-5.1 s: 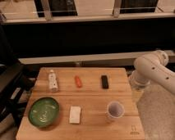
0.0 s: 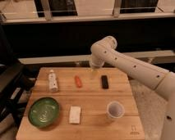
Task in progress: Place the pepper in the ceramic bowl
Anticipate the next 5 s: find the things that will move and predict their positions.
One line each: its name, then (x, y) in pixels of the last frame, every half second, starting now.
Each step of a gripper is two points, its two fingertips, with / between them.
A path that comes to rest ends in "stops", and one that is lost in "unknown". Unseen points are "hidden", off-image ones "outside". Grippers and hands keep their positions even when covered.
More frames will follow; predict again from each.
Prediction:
robot's right gripper: (93, 78)/(92, 62) (90, 77)/(91, 61) (86, 79)/(87, 63) (84, 78)/(88, 64) (82, 78)/(88, 65) (81, 78)/(87, 66) (80, 79)/(85, 67) (78, 84)/(83, 72) (79, 84)/(84, 73) (78, 85)/(83, 74) (78, 87)/(83, 75)

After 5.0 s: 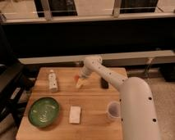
red-orange pepper: (78, 82) (77, 83) (75, 84) (73, 85) (72, 86) (70, 87) (68, 88) (67, 89) (65, 90) (63, 91) (60, 89)
robot's right gripper: (78, 87)/(83, 75) (78, 85)/(82, 76) (80, 82)/(81, 78) (80, 81)/(81, 79) (78, 83)/(79, 80) (77, 85)/(78, 80) (75, 87)/(76, 85) (75, 87)/(75, 83) (73, 90)/(73, 88) (69, 91)/(69, 90) (68, 89)/(68, 88)

